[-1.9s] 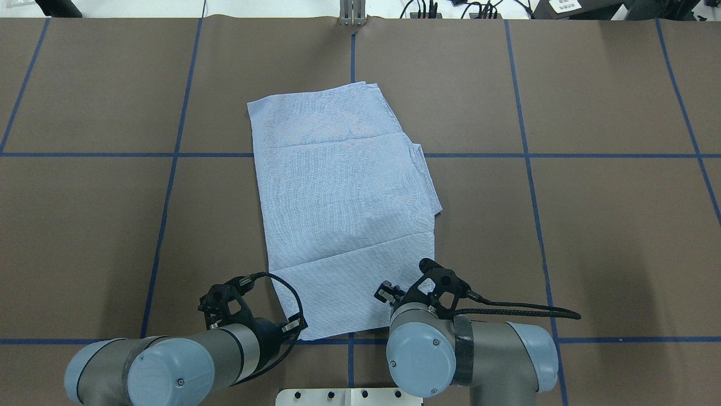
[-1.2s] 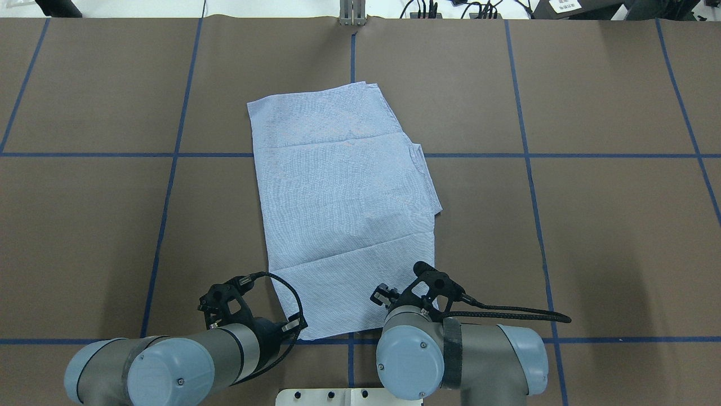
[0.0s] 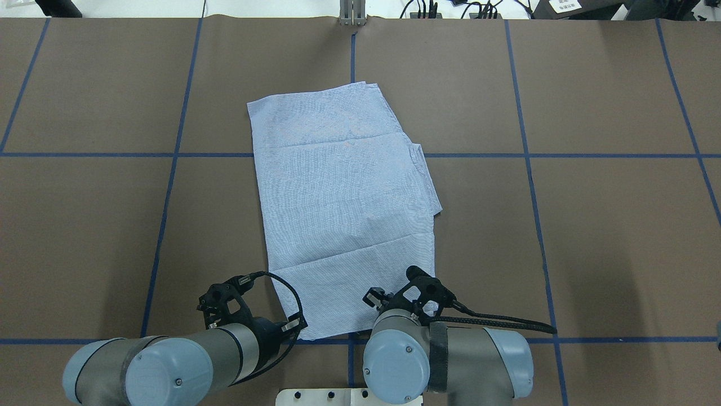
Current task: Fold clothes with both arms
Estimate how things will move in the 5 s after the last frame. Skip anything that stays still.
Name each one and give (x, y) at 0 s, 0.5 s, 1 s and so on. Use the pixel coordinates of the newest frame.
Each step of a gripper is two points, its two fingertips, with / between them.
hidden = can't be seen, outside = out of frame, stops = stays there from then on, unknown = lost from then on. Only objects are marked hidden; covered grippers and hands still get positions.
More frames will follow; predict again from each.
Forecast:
light blue striped shirt: (342, 211) (342, 211) (342, 210) (342, 209) (341, 220) (339, 234) (333, 225) (329, 218) (328, 212) (328, 206) (328, 202)
robot's left gripper: (298, 326)/(298, 326) (298, 324)/(298, 324) (298, 323)/(298, 323) (301, 321)/(301, 321) (296, 325)/(296, 325) (270, 330)/(270, 330) (271, 255)/(271, 255) (259, 185)/(259, 185) (260, 152)/(260, 152) (258, 153)/(258, 153) (255, 156)/(255, 156)
robot's right gripper: (389, 298)/(411, 314) (391, 301)/(398, 307) (392, 301)/(394, 303) (389, 292)/(390, 293) (399, 293)/(401, 294) (416, 300)/(418, 302) (387, 242)/(389, 243) (371, 189)/(372, 191) (352, 162)/(353, 163) (347, 153)/(348, 154) (341, 150)/(343, 151)

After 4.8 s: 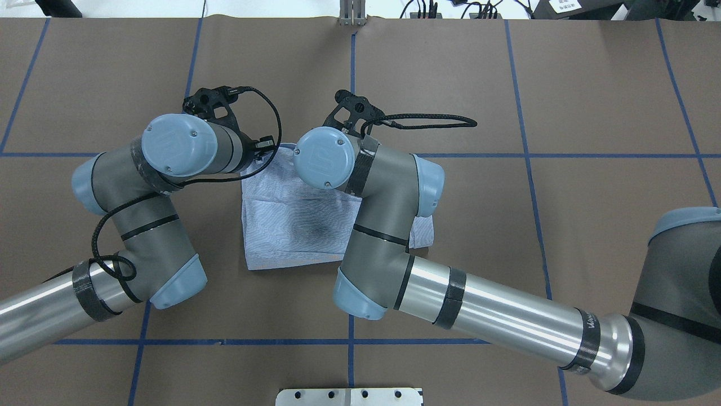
robot's left gripper: (256, 155)/(256, 155) (254, 156)/(256, 156) (227, 148)/(265, 145) (142, 132)/(186, 142) outside/(21, 126) outside outside outside stops
robot's right gripper: (341, 150)/(342, 151) (343, 149)/(346, 151) (330, 123)/(361, 134) (389, 99)/(436, 108) (586, 99)/(640, 94) outside outside outside outside outside outside

